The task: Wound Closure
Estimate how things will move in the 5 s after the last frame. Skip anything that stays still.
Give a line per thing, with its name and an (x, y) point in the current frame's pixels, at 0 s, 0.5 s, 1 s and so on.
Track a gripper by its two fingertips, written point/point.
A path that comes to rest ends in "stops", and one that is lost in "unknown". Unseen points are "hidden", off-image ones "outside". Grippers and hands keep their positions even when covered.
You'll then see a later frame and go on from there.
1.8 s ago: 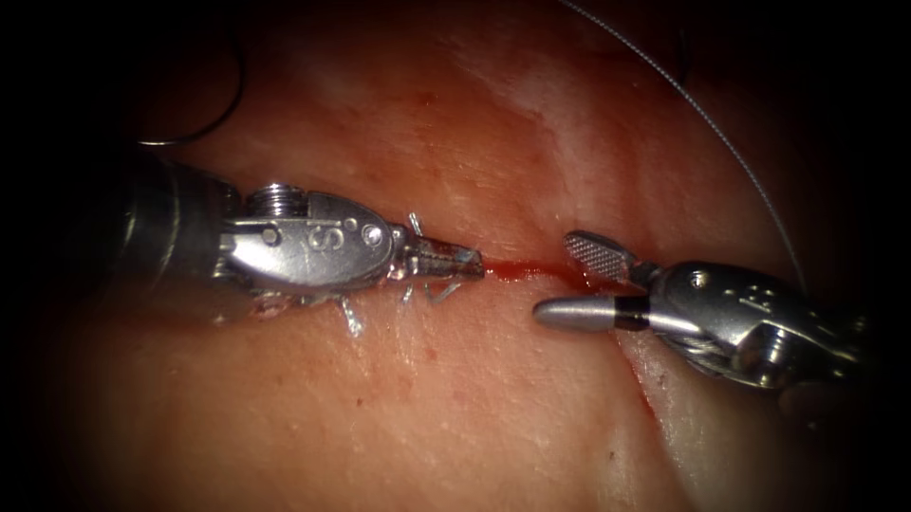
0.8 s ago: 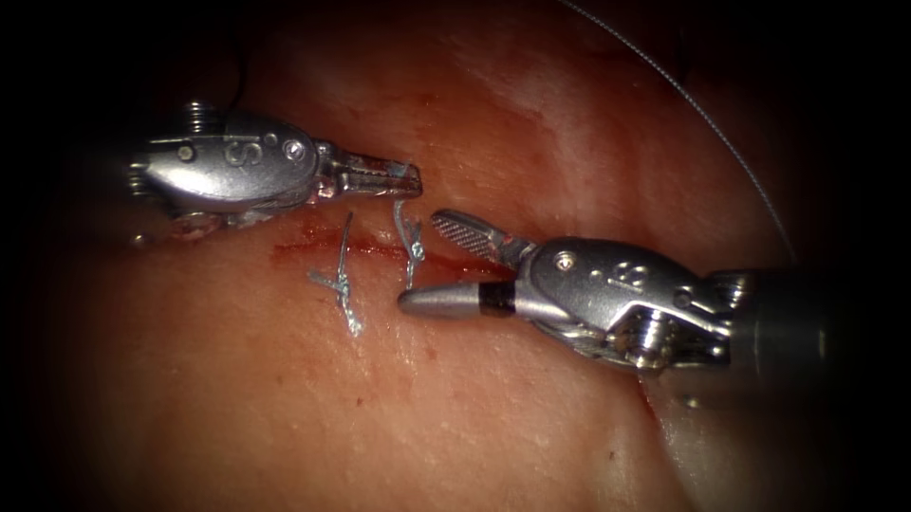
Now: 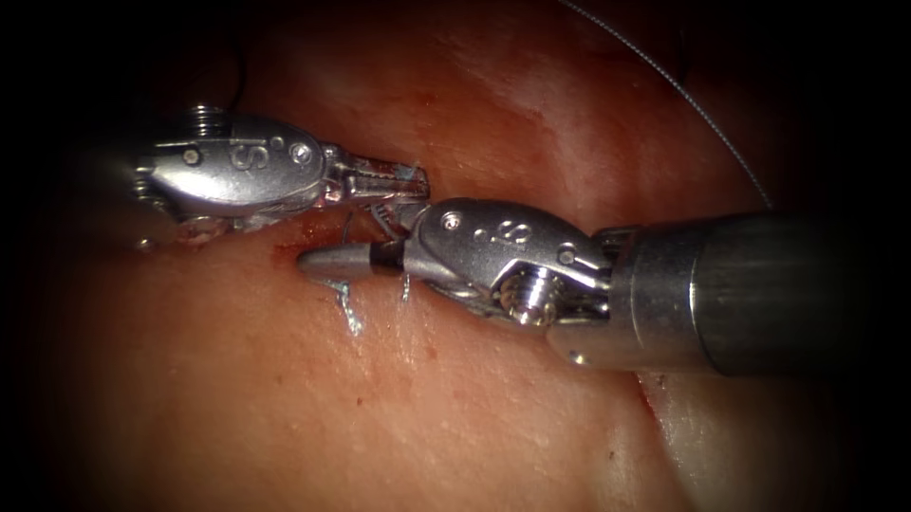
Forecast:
long blue suture thread: (697, 114) (697, 114) (697, 114) (697, 114) (697, 114) (697, 114) (697, 114) (697, 114) (696, 116) (688, 130) (681, 143)
short blue suture piece: (401, 193) (401, 193) (401, 193) (401, 193) (400, 193) (396, 192) (357, 182) (231, 175) (186, 232) stops
left gripper: (426, 175)/(428, 192) (426, 176)/(428, 193) (426, 177)/(428, 194) (425, 178)/(428, 195) (424, 177)/(427, 195) (419, 175)/(422, 194) (376, 168)/(380, 186) (253, 167)/(257, 184) (220, 229)/(223, 253) (246, 192)/(247, 248) (272, 156)/(271, 242)
right gripper: (369, 208)/(298, 260) (364, 201)/(299, 255) (359, 195)/(300, 249) (355, 195)/(299, 248) (353, 206)/(295, 251) (350, 212)/(296, 252) (365, 194)/(333, 243) (448, 170)/(411, 253) (453, 170)/(419, 256) (490, 168)/(458, 257) (527, 166)/(497, 257)

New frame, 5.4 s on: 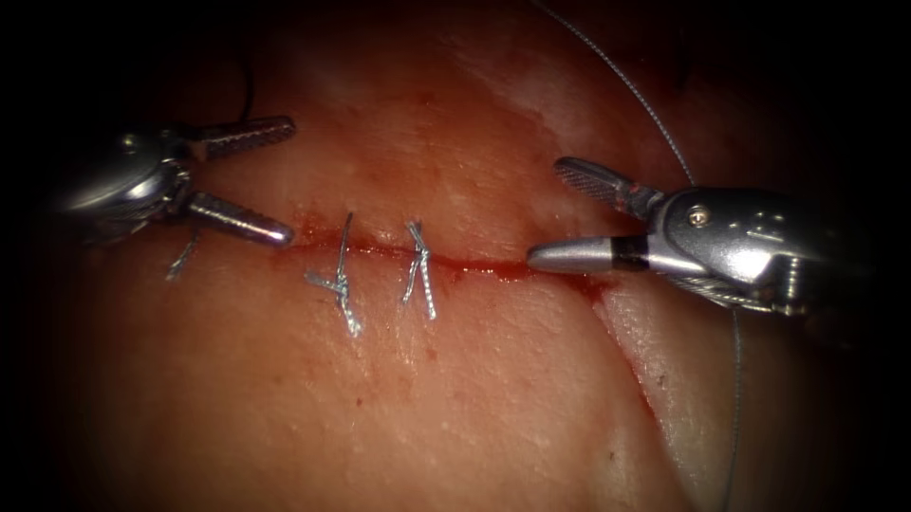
curved suture needle: (225, 128) (225, 128) (223, 131) (228, 121) (256, 113) (352, 160) (449, 207) (514, 241) (530, 259) (540, 274) (530, 279)
long blue suture thread: (675, 154) (675, 154) (675, 154) (692, 150) (715, 147) (719, 159) (724, 171) (729, 178) (738, 183) (745, 195) (753, 202)
left gripper: (293, 127)/(290, 238) (223, 88)/(236, 181) (202, 120)/(214, 196) (211, 134)/(221, 182) (237, 139)/(244, 159) (326, 190)/(331, 214) (415, 240)/(418, 269) (475, 275)/(477, 307) (480, 257)/(488, 327) (466, 206)/(482, 345) (471, 215)/(476, 349)
right gripper: (557, 165)/(528, 257) (583, 172)/(560, 268) (579, 178)/(556, 277) (571, 183)/(546, 283) (568, 186)/(541, 282) (567, 182)/(540, 263) (567, 178)/(540, 245) (550, 175)/(524, 228) (533, 183)/(516, 221) (548, 202)/(544, 232) (545, 210)/(544, 247)

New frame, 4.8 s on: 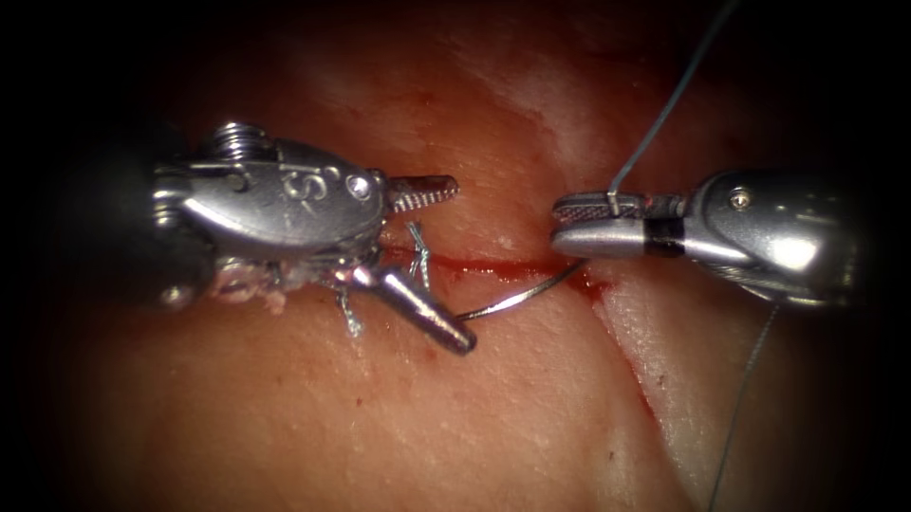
curved suture needle: (542, 280) (512, 277) (485, 299) (470, 293) (484, 266) (485, 264) (484, 262) (493, 252) (524, 226) (554, 201) (541, 184)
long blue suture thread: (749, 199) (760, 206) (747, 218) (626, 164) (605, 156) (604, 156) (598, 159) (592, 194) (639, 217) (686, 240) (680, 237)
left gripper: (457, 186)/(470, 346) (491, 259)/(485, 354) (497, 306)/(492, 329) (498, 299)/(494, 319) (516, 269)/(518, 285) (520, 263)/(520, 279) (520, 260)/(520, 275) (520, 265)/(523, 285) (502, 285)/(513, 321) (484, 305)/(503, 357) (475, 316)/(499, 375)
right gripper: (555, 208)/(552, 242) (530, 215)/(532, 255) (508, 249)/(512, 286) (530, 158)/(518, 290) (538, 125)/(500, 249) (528, 102)/(477, 213) (502, 138)/(470, 217) (496, 161)/(480, 194) (522, 147)/(509, 179) (548, 133)/(538, 164) (532, 125)/(525, 152)

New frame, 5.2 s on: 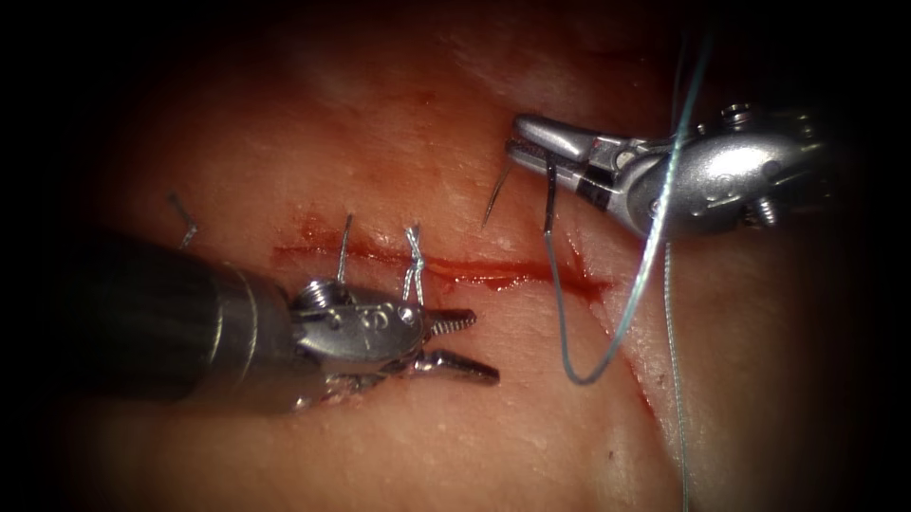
curved suture needle: (524, 179) (505, 211) (490, 238) (486, 244) (495, 209) (490, 194) (476, 190) (468, 192) (463, 196) (464, 241) (465, 296)
long blue suture thread: (663, 229) (633, 222) (613, 220) (612, 220) (626, 199) (627, 169) (615, 146) (603, 137) (592, 131) (585, 132) (578, 139)
left gripper: (474, 319)/(498, 378) (469, 315)/(492, 375) (469, 311)/(492, 372) (473, 309)/(497, 369) (472, 312)/(495, 370) (468, 313)/(491, 371) (465, 313)/(487, 371) (464, 314)/(486, 372) (463, 315)/(484, 374) (460, 316)/(481, 376) (451, 317)/(469, 380)
right gripper: (515, 122)/(508, 148) (490, 154)/(485, 178) (471, 185)/(467, 207) (467, 194)/(463, 216) (475, 153)/(469, 177) (463, 141)/(459, 167) (447, 129)/(444, 154) (437, 126)/(434, 148) (429, 124)/(425, 145) (427, 168)/(423, 187) (434, 223)/(426, 262)

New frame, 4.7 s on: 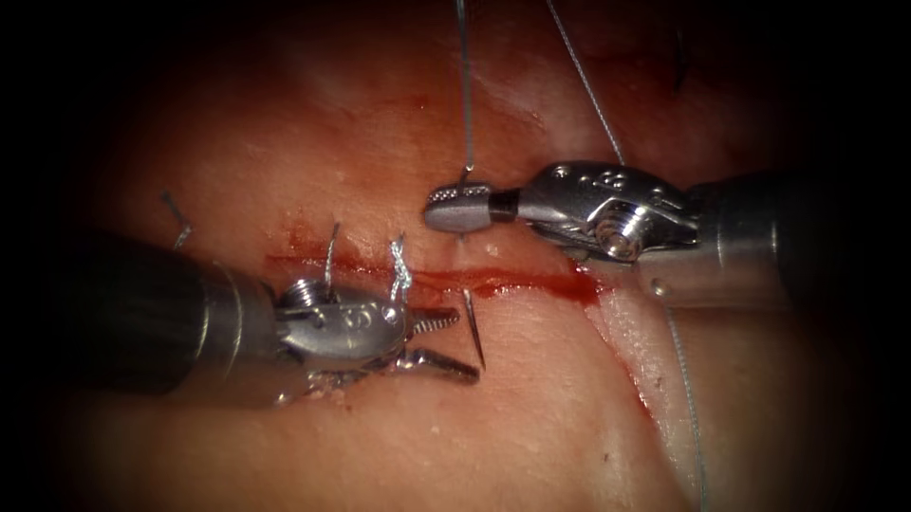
curved suture needle: (465, 270) (465, 313) (477, 284) (484, 266) (484, 266) (476, 253) (492, 308) (516, 338) (512, 215) (538, 245) (538, 257)
long blue suture thread: (584, 135) (575, 142) (604, 147) (622, 149) (622, 149) (625, 146) (629, 145) (633, 146) (636, 149) stops
left gripper: (458, 316)/(478, 377) (447, 317)/(463, 383) (466, 304)/(462, 392) (490, 299)/(473, 399) (512, 290)/(492, 382) (511, 301)/(505, 337) (532, 351)/(532, 376) (557, 393)/(557, 424) (559, 272)/(561, 306) (584, 309)/(584, 343) (584, 329)/(582, 358)
right gripper: (428, 198)/(424, 216) (437, 240)/(427, 293) (510, 231)/(506, 282) (551, 228)/(551, 279) (546, 237)/(546, 287) (547, 239)/(547, 289) (558, 241)/(559, 291) (567, 248)/(570, 293) (604, 242)/(608, 282) (592, 220)/(592, 243) (554, 239)/(551, 250)

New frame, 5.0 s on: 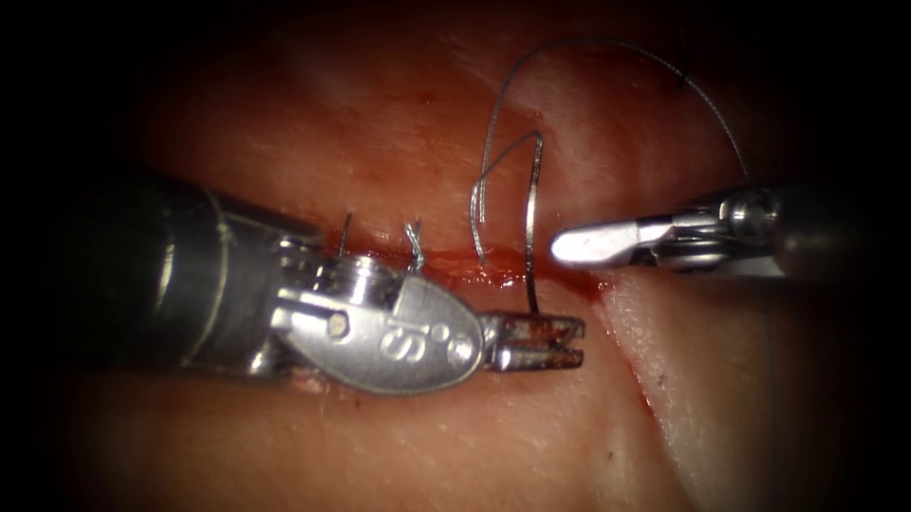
curved suture needle: (538, 257) (535, 264) (538, 271) (547, 252) (549, 223) (540, 208) (525, 199) (508, 194) (489, 192) (473, 220) (463, 228)
long blue suture thread: (636, 156) (636, 156) (636, 156) (636, 155) (636, 152) (633, 157) (629, 164) (625, 170) (621, 175) (610, 170) (613, 171)
short blue suture piece: hidden hidden hidden (185, 235) hidden hidden hidden hidden (169, 235) stops
left gripper: (584, 329)/(582, 358) (582, 336)/(580, 366) (578, 334)/(574, 385) (540, 316)/(534, 386) (497, 287)/(493, 335) (476, 261)/(475, 292) (462, 251)/(463, 273) (458, 253)/(459, 274) (454, 255)/(455, 274) (448, 252)/(451, 274) (443, 248)/(446, 271)
right gripper: (554, 239)/(551, 250) (511, 236)/(507, 248) (492, 230)/(489, 243) (507, 194)/(506, 210) (513, 151)/(511, 169) (507, 133)/(505, 151) (497, 120)/(494, 139) (485, 111)/(479, 130) (471, 104)/(464, 125) (450, 140)/(445, 164) (434, 154)/(431, 181)

